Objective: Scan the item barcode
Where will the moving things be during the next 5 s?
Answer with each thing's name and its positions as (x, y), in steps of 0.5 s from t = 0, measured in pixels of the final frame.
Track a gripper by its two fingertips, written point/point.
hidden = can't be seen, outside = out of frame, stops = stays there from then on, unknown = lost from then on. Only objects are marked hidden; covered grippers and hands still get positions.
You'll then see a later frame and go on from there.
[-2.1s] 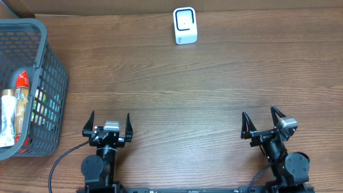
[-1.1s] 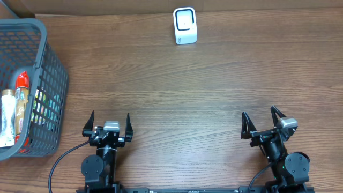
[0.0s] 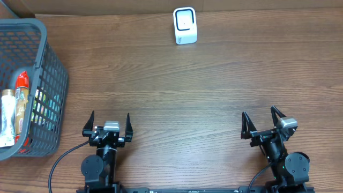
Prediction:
robot's left gripper: (96, 113)/(125, 115) (96, 113)/(125, 115) (95, 112)/(125, 114) (99, 116)/(128, 117) (88, 99)/(121, 100) (82, 63)/(115, 59) (90, 55)/(119, 47) (30, 49)/(44, 29) outside/(7, 32) outside outside
robot's right gripper: (244, 113)/(271, 107) (245, 112)/(272, 107) (247, 110)/(274, 105) (244, 110)/(272, 101) (241, 78)/(271, 69) (234, 54)/(263, 47) (233, 53)/(263, 45) (233, 53)/(263, 45) (232, 56)/(262, 49) (231, 56)/(259, 50) (231, 56)/(259, 50)

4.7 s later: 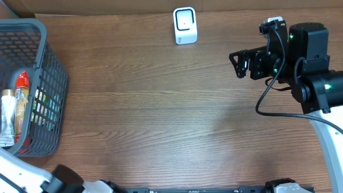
robot's left gripper: outside outside/(2, 105) (2, 128)/(12, 114) (12, 132)/(28, 115) (12, 133)/(28, 117) (28, 121)/(28, 121) (14, 106)/(14, 106) outside outside/(5, 82) (10, 122)/(22, 106) (23, 131)/(35, 117)

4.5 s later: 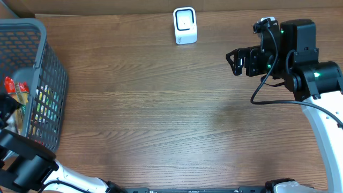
orange spaghetti packet: (24, 114) (24, 114) (24, 114) (24, 114) (22, 114) (20, 114) (10, 88) (62, 52) (131, 66) (161, 92) (157, 91)
robot's left gripper: (10, 122)/(22, 106) (23, 131)/(35, 117) (19, 130)/(35, 113) (23, 128)/(35, 115) (23, 132)/(36, 117) (30, 126)/(32, 124) outside (46, 27)/(48, 26) (144, 74)/(146, 73) (147, 93)/(165, 91) (119, 48)/(150, 41)

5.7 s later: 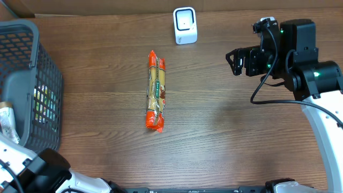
green snack packet: (41, 103) (41, 103) (41, 103) (41, 104) (31, 97) (40, 86) (100, 80) (137, 82) (140, 90) (141, 95) (141, 95)
teal packet: (47, 109) (47, 109) (47, 109) (48, 112) (48, 114) (48, 117) (48, 119) stops
robot's left gripper: outside (12, 111)/(32, 92) (26, 113)/(46, 97) (38, 110)/(53, 99) (46, 108)/(47, 108) outside (88, 47)/(89, 47) (143, 92)/(147, 91) (134, 89)/(157, 83) (53, 64)/(82, 44) outside/(1, 91)

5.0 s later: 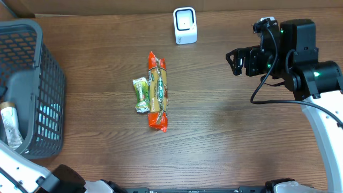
orange spaghetti packet: (158, 92) (158, 92) (158, 92) (158, 92) (158, 92) (158, 92) (158, 92) (158, 92) (161, 92) (168, 92) (175, 92)
green snack packet: (141, 95) (141, 95) (141, 95) (141, 95) (141, 95) (141, 95) (141, 95) (141, 95) (144, 95) (152, 94) (159, 94)
teal packet: (48, 121) (48, 121) (48, 121) (48, 121) (41, 107) (28, 83) (16, 60) (86, 69) (130, 78) (136, 87) (142, 95)
robot's left gripper: outside/(1, 91) (19, 130)/(37, 108) (21, 127)/(44, 113) (31, 127)/(54, 116) (52, 113)/(53, 113) (45, 111)/(46, 110) (14, 55)/(15, 54) (101, 48)/(102, 47) (131, 85)/(132, 85) (129, 95)/(131, 95) (144, 92)/(148, 91)
robot's right gripper: (227, 57)/(254, 51) (227, 57)/(254, 51) (226, 57)/(252, 53) (223, 58)/(249, 54) stops

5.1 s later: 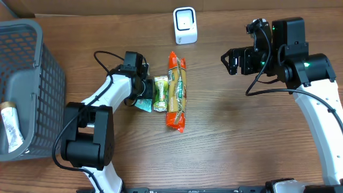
white tube with gold cap: (11, 127) (11, 127) hidden (11, 127) (11, 127) (11, 127) (11, 126) (11, 125) (6, 86) (48, 77) (101, 76)
robot's left gripper: (143, 94)/(154, 94) (120, 76)/(143, 72) (32, 72)/(65, 55) outside/(4, 97) (9, 134)/(30, 114) (11, 144)/(34, 127) (12, 138)/(30, 125) (21, 133)/(21, 133) (13, 91)/(13, 91) (37, 35)/(37, 35) (109, 66)/(109, 66)

